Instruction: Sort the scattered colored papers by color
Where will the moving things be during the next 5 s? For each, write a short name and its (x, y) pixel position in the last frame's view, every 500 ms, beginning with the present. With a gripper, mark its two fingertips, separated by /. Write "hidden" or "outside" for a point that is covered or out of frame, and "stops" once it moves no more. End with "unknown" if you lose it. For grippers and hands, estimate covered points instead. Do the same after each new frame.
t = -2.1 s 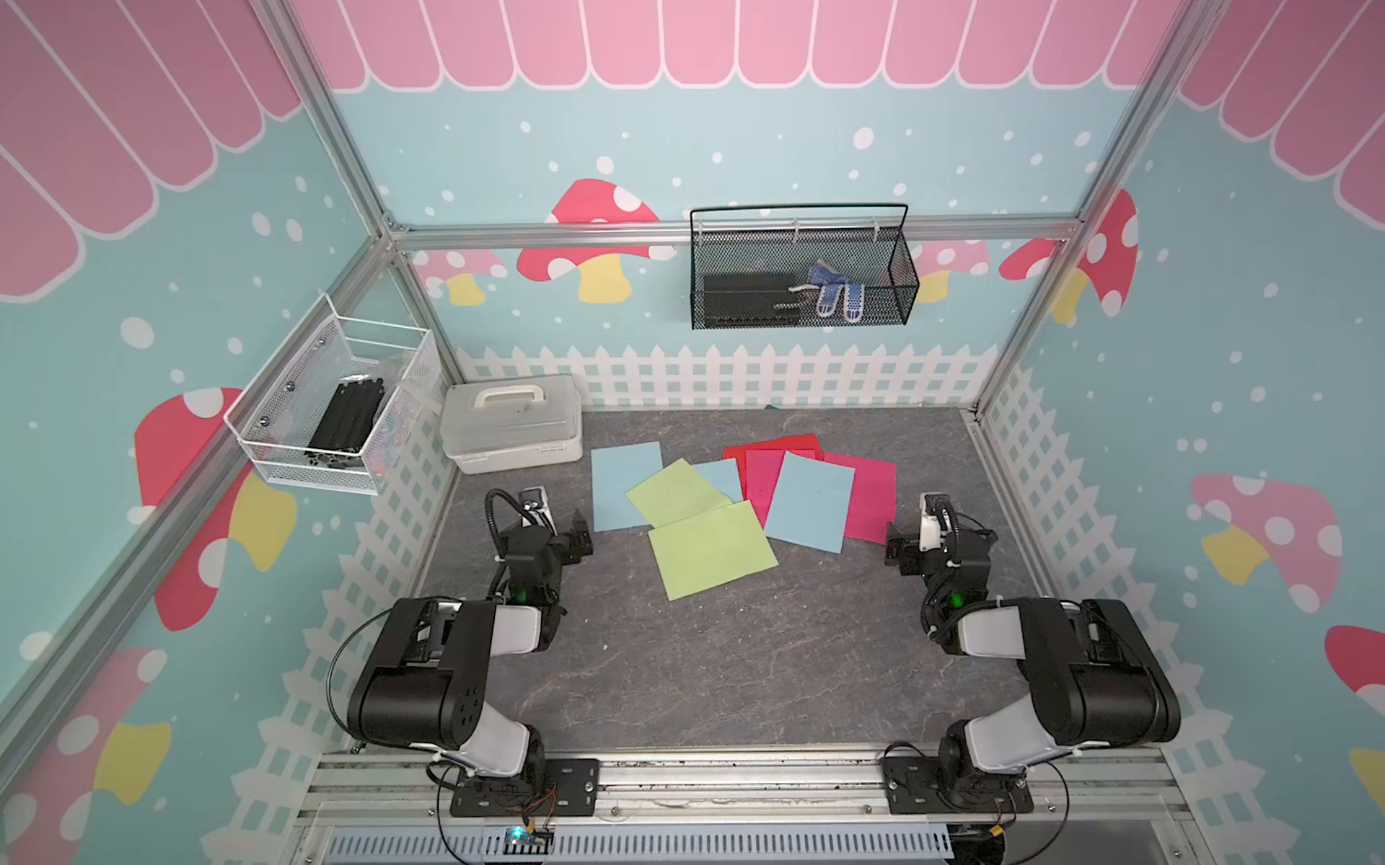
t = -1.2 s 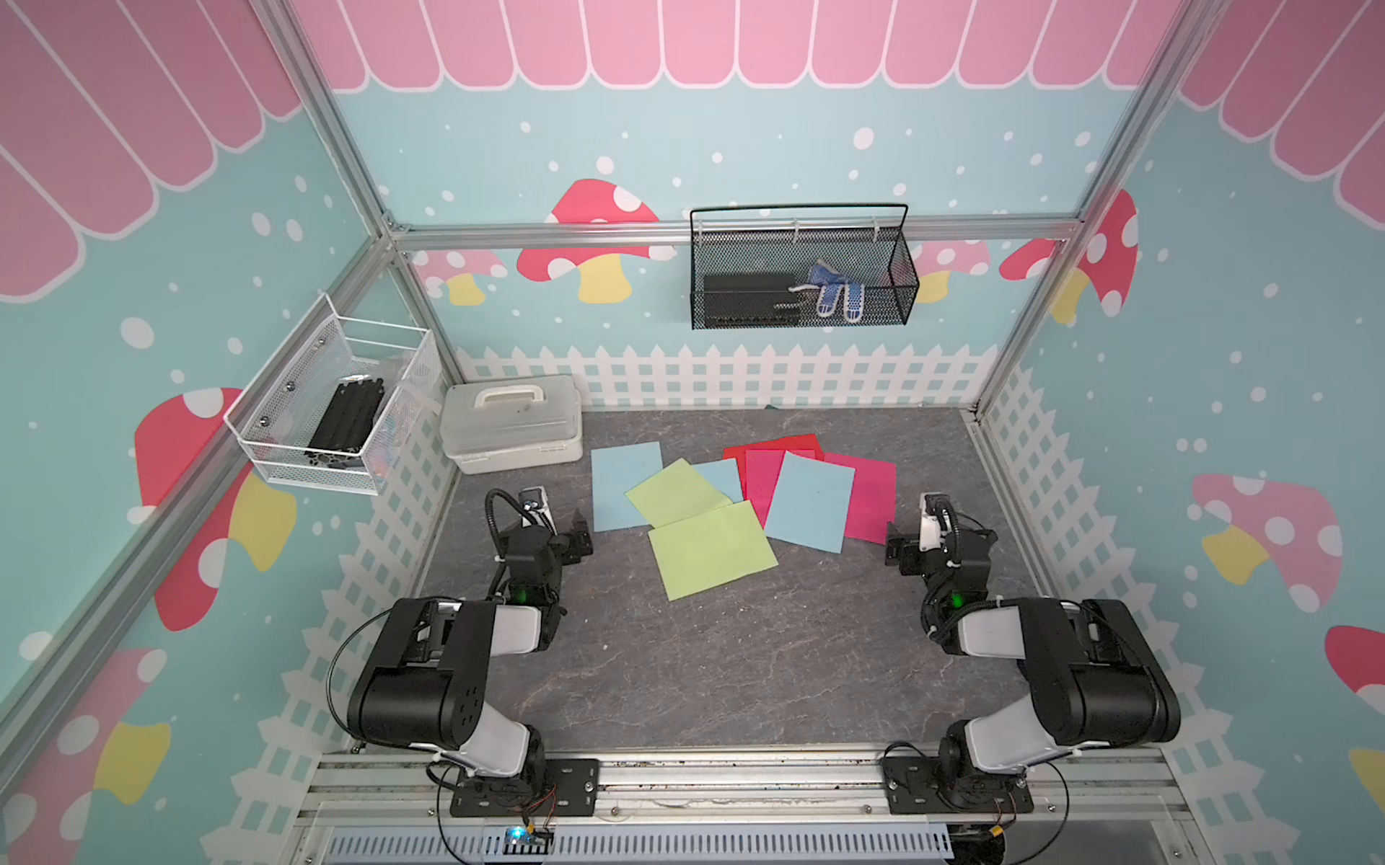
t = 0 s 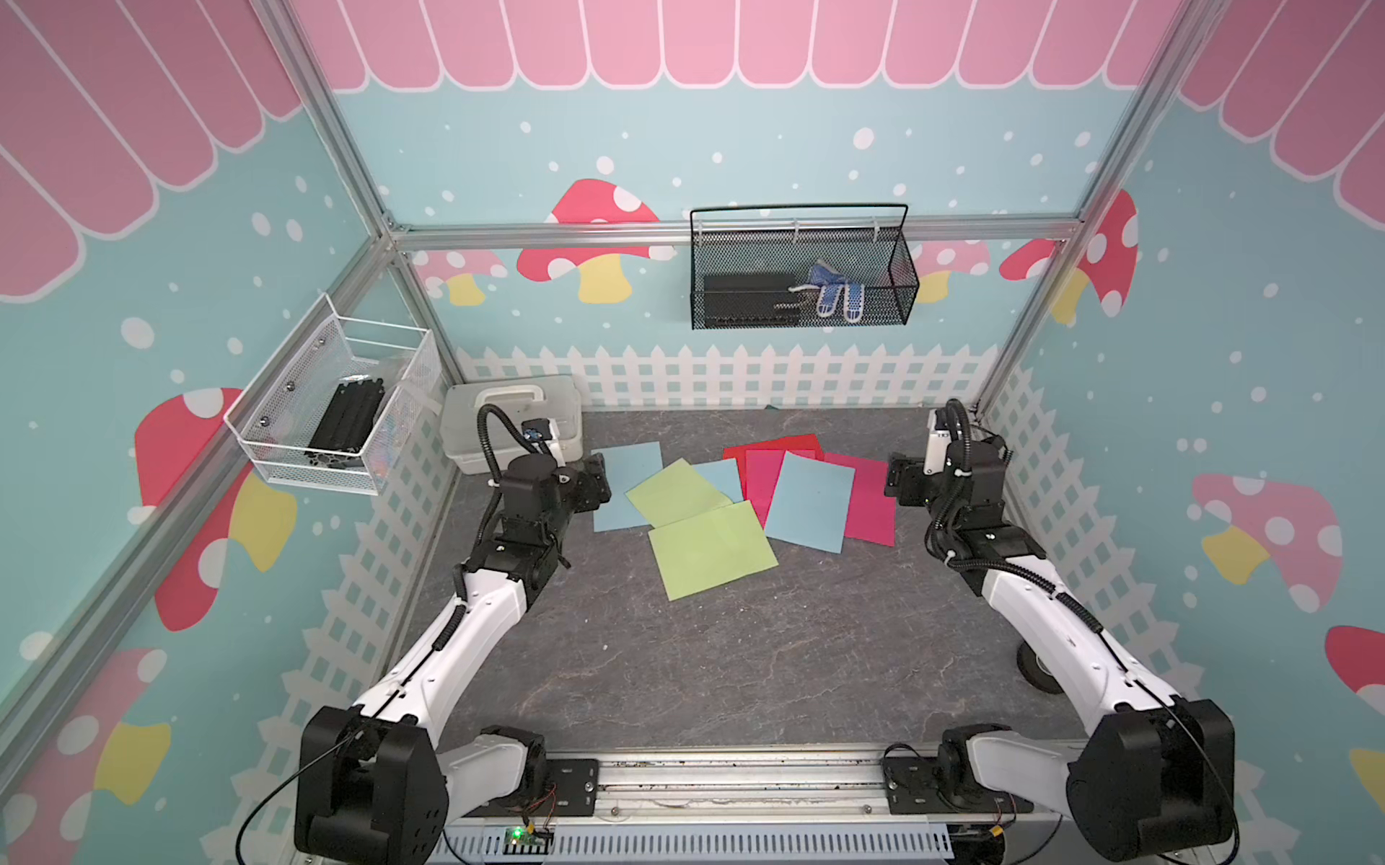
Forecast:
light green paper sheet: (712, 549) (712, 549) (712, 549) (712, 549) (712, 549) (712, 549) (712, 549) (713, 548) (716, 544) (732, 536) (754, 531)
robot's left gripper: (555, 465)/(601, 458) (598, 514)/(632, 501) (647, 525)/(675, 513) (689, 534)/(713, 525) (689, 551)/(714, 542) (683, 561)/(708, 552) (688, 567)/(712, 558) (692, 569)/(715, 560) (695, 567)/(719, 558) (682, 510)/(705, 501) (686, 482)/(693, 477)
robot's right gripper: (891, 455)/(943, 457) (811, 480)/(854, 475) (767, 496)/(797, 501) (764, 521)/(791, 535) (765, 549)/(788, 568) (764, 548)/(783, 567) (761, 547)/(774, 564) (757, 548)/(764, 561) (752, 551)/(753, 553) (769, 544)/(769, 544) (778, 528)/(778, 528)

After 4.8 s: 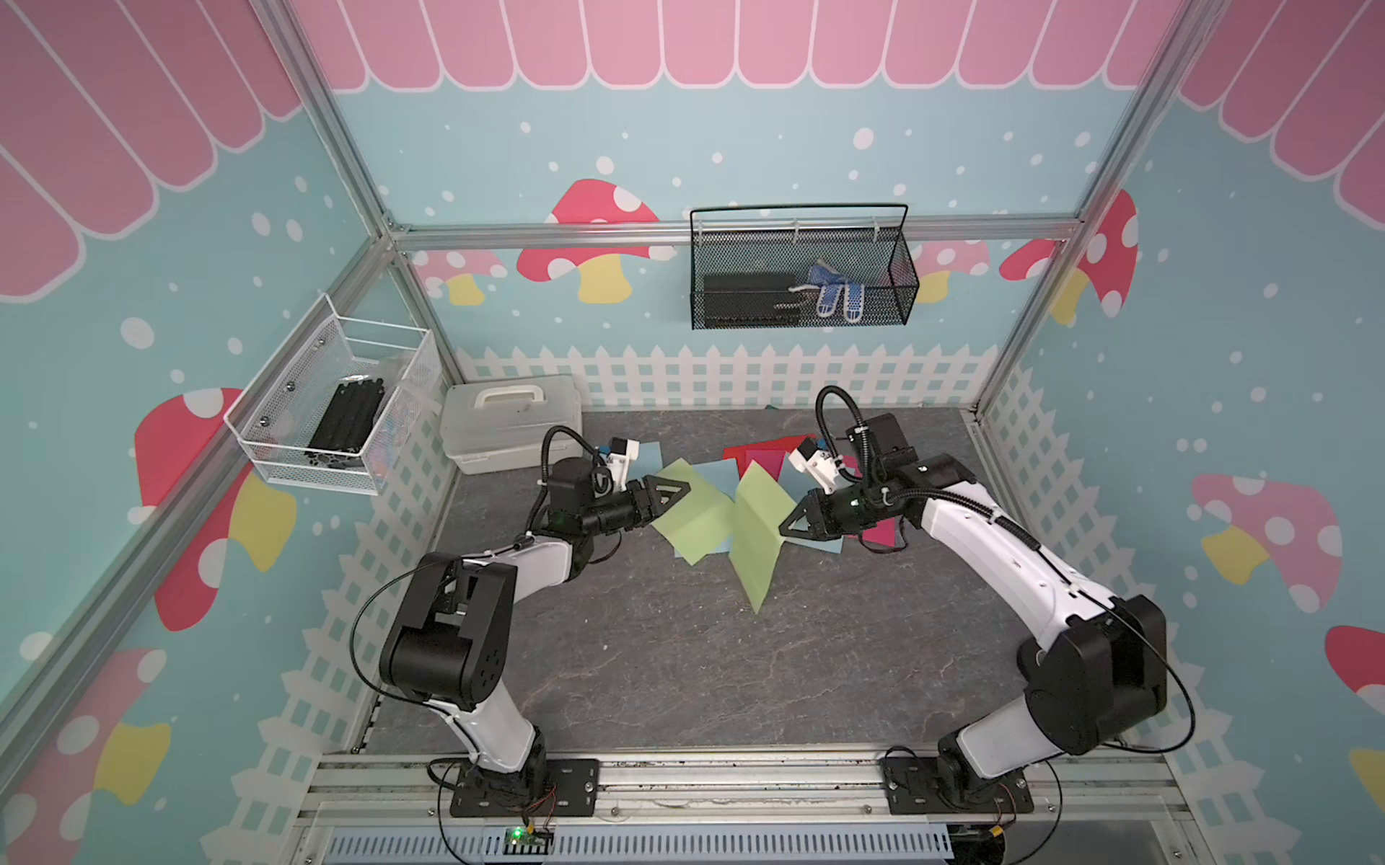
light green paper sheet: (760, 532) (744, 528) (729, 525) (718, 520) (718, 517) (719, 513) (721, 510) (724, 502) (727, 495) (721, 499) (712, 509)
robot's left gripper: (677, 497)/(688, 488) (690, 470)/(691, 468) (695, 472)/(695, 471) (683, 466)/(683, 466) (679, 465)/(680, 465) (679, 465)/(679, 465) (689, 468)/(689, 468) (677, 461)/(677, 462) (682, 461)/(682, 463) (691, 465)/(690, 466) (690, 472)/(690, 472)
robot's right gripper: (781, 531)/(781, 531) (763, 538)/(763, 538) (754, 522)/(754, 522) (751, 517)/(752, 517) (752, 512)/(752, 512) (753, 513)/(753, 513) (753, 508)/(753, 508) (753, 507)/(753, 507) (750, 505)/(750, 505) stops

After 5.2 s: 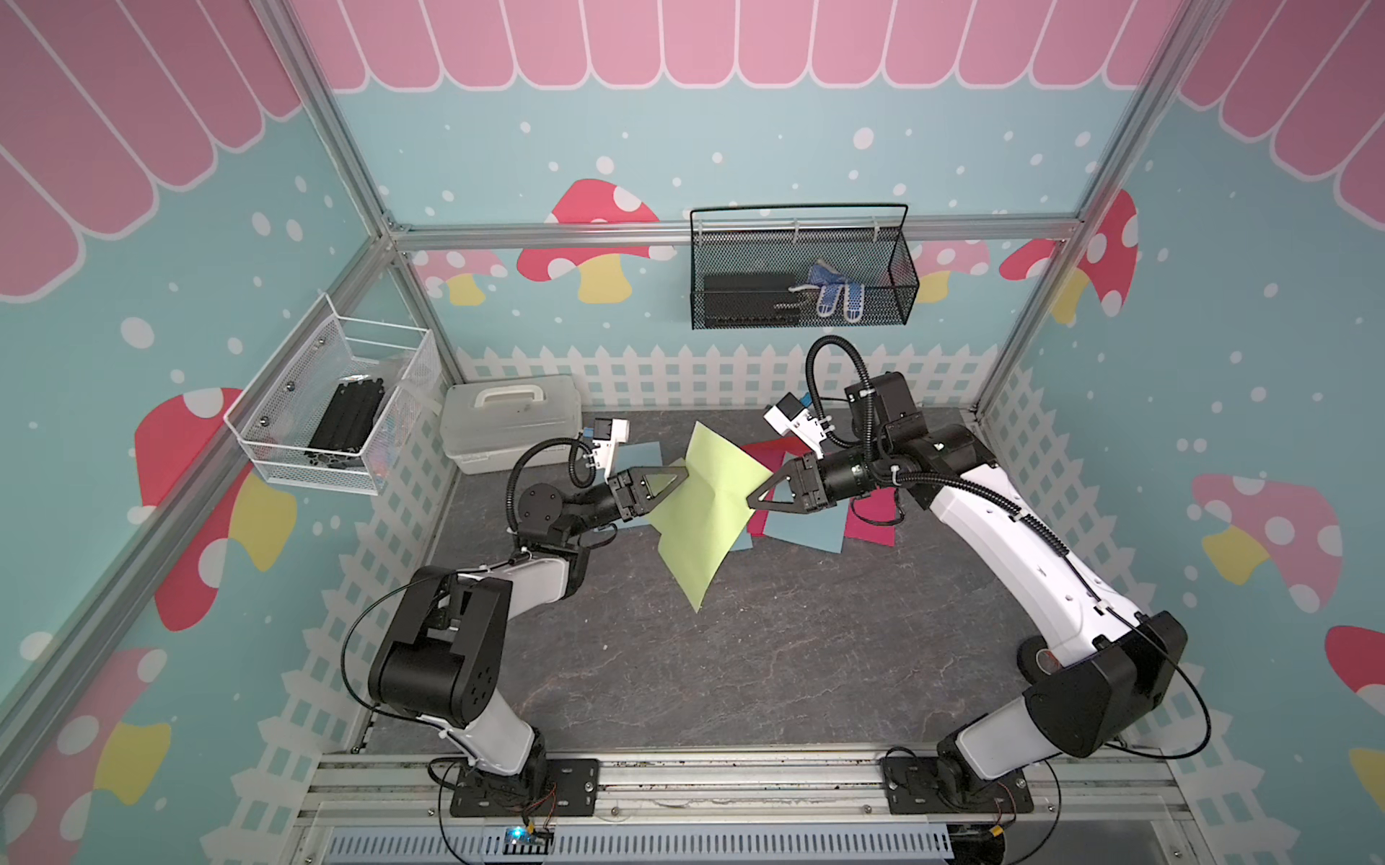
light green paper sheet: (710, 515) (711, 524) (705, 527) (692, 525) (680, 524) (660, 552) (634, 599) (612, 616) stops
robot's left gripper: (687, 474)/(687, 474) (681, 487)/(681, 488) (691, 505)/(692, 507) (691, 513)/(691, 514) (667, 503)/(668, 503) (647, 520)/(648, 520) (619, 580)/(620, 579) (578, 603)/(580, 602) (560, 610)/(562, 609) (544, 609)/(564, 601) (530, 609)/(557, 598)
robot's right gripper: (748, 502)/(749, 502) (758, 506)/(758, 506) (760, 501)/(761, 501) (760, 499)/(761, 499) (755, 500)/(780, 494) (765, 523)/(794, 517) stops

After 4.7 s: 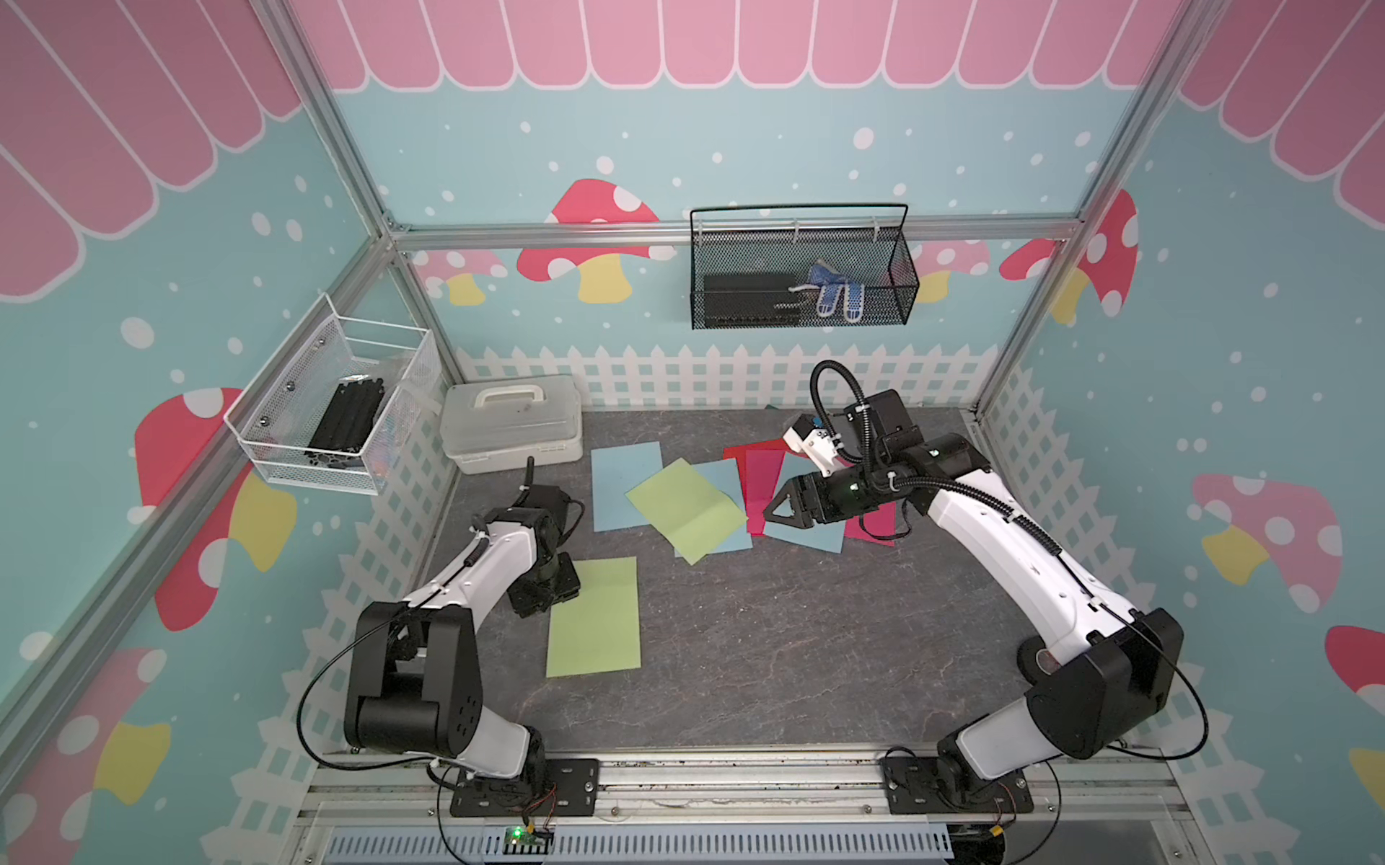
robot's left gripper: (534, 610)/(562, 599) (566, 593)/(592, 582) (676, 574)/(698, 566) (672, 609)/(694, 601) (647, 632)/(672, 625) (627, 584)/(656, 574) (557, 560)/(584, 539) (553, 570)/(579, 549) (542, 575)/(568, 553) stops
robot's right gripper: (766, 515)/(792, 510) (769, 517)/(794, 513) (773, 517)/(801, 513) (774, 519)/(803, 515) (774, 521)/(802, 517) (756, 519)/(777, 519) (676, 573)/(692, 572) (648, 571)/(665, 569) (677, 624)/(695, 619) (647, 659)/(665, 653) (624, 650)/(641, 647)

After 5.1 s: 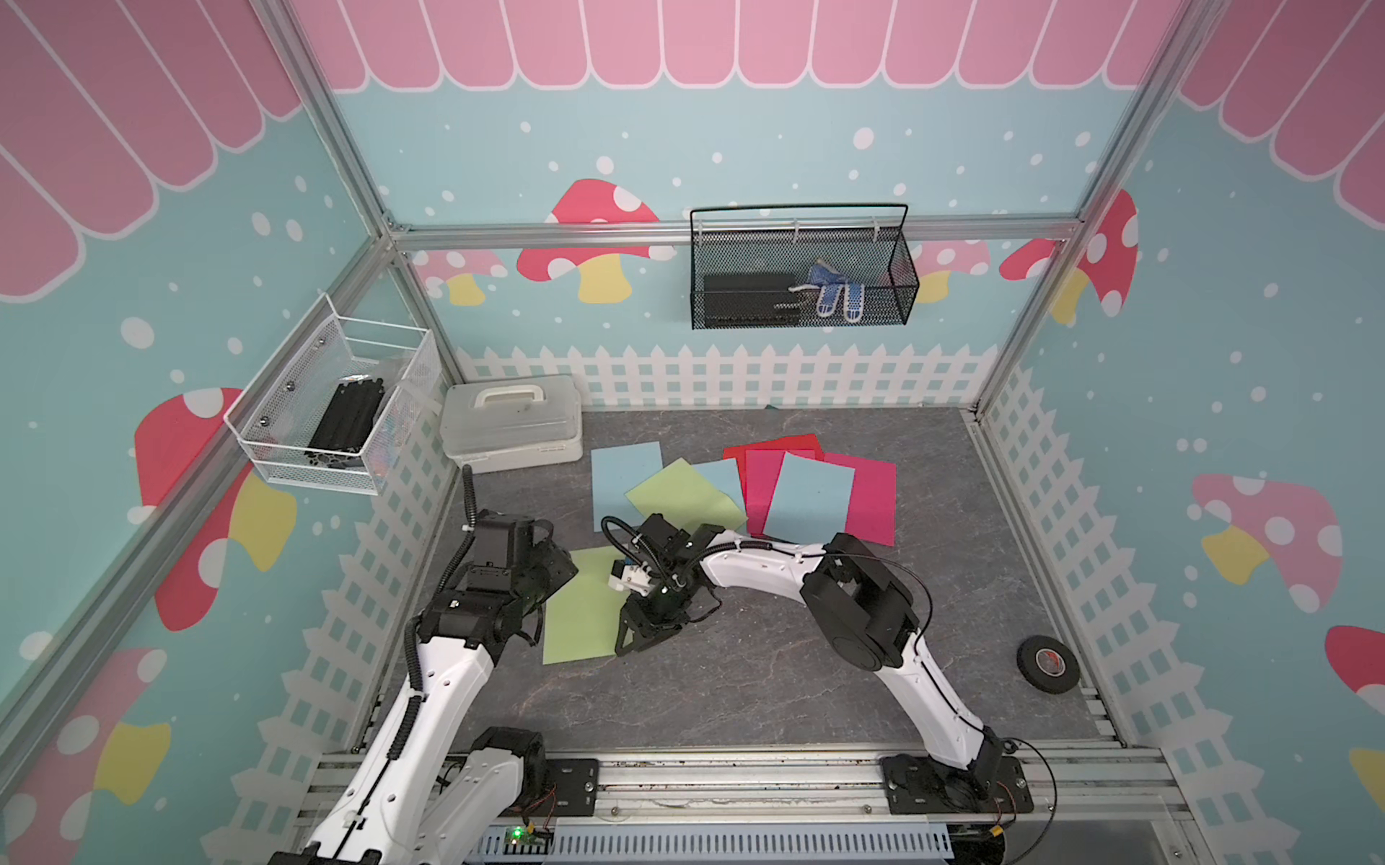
robot's left gripper: (540, 575)/(566, 553) (537, 578)/(563, 555) (535, 574)/(562, 551) (568, 549)/(593, 528) (617, 511)/(633, 494) (636, 515)/(647, 496) (634, 516)/(645, 498) (625, 497)/(637, 480) (628, 503)/(641, 487) (639, 493)/(648, 481) (640, 498)/(650, 486)
robot's right gripper: (618, 653)/(636, 649) (598, 671)/(615, 667) (600, 673)/(621, 669) (681, 542)/(704, 542) (694, 485)/(711, 486) (710, 489)/(725, 491) (702, 501)/(716, 502) (701, 511)/(715, 513) stops

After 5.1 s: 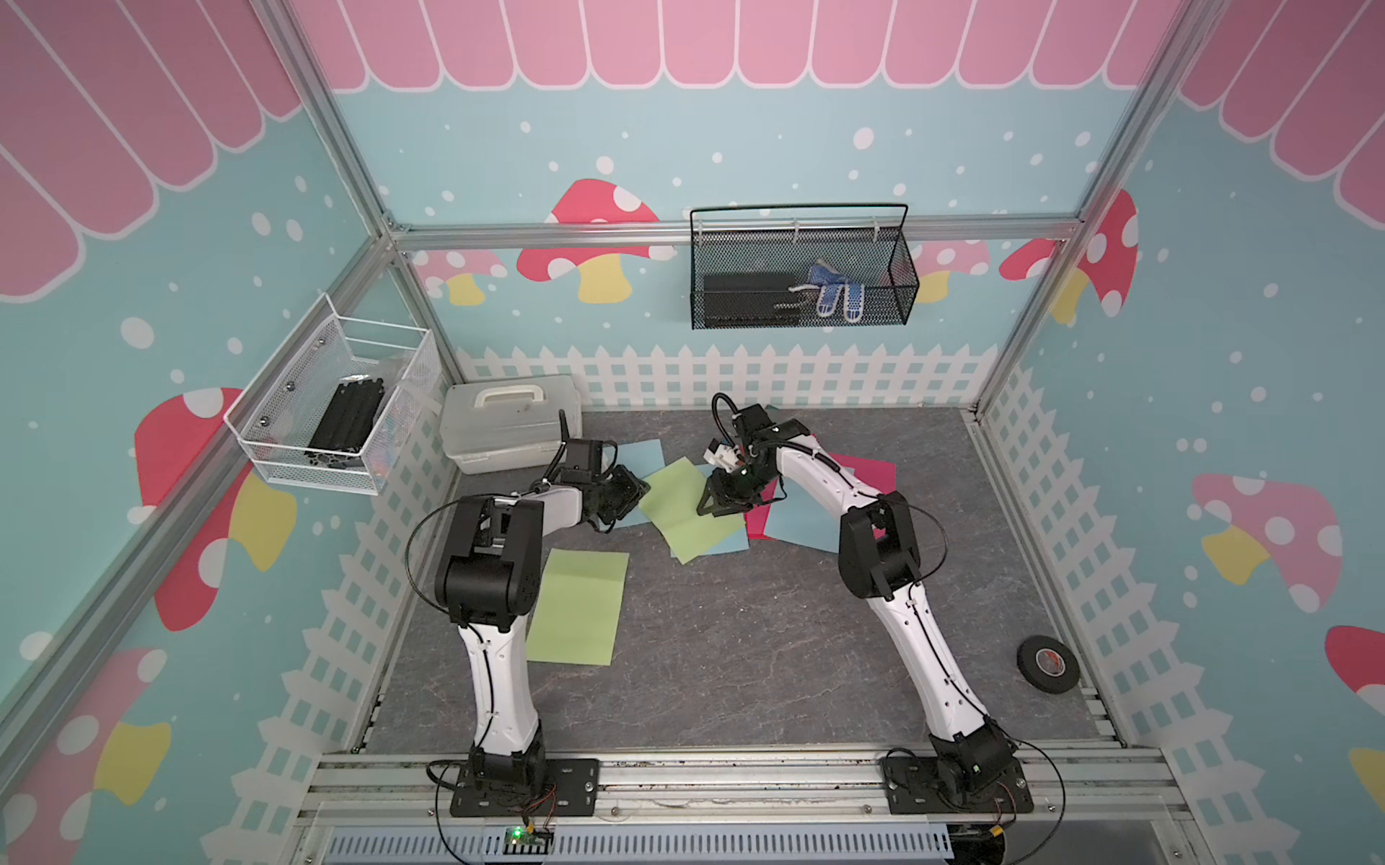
light green paper sheet: (688, 510) (690, 510) (690, 510) (690, 510) (687, 512) (684, 513) (684, 512) (684, 511) (686, 507) (681, 518) (673, 586)
robot's left gripper: (639, 498)/(649, 487) (640, 502)/(651, 491) (641, 500)/(650, 490) (640, 503)/(650, 493) (637, 493)/(646, 483) (635, 502)/(644, 492) (633, 510)/(643, 501) (639, 503)/(640, 502) (639, 494)/(640, 493) (643, 483)/(644, 483) (628, 544)/(629, 544)
robot's right gripper: (699, 512)/(713, 514) (697, 512)/(711, 515) (697, 513)/(711, 515) (696, 513)/(710, 515) (696, 513)/(710, 515) (696, 513)/(710, 515) (696, 513)/(709, 515) (696, 513)/(709, 515) (697, 511)/(715, 514) (715, 465)/(737, 464) (727, 493)/(750, 493)

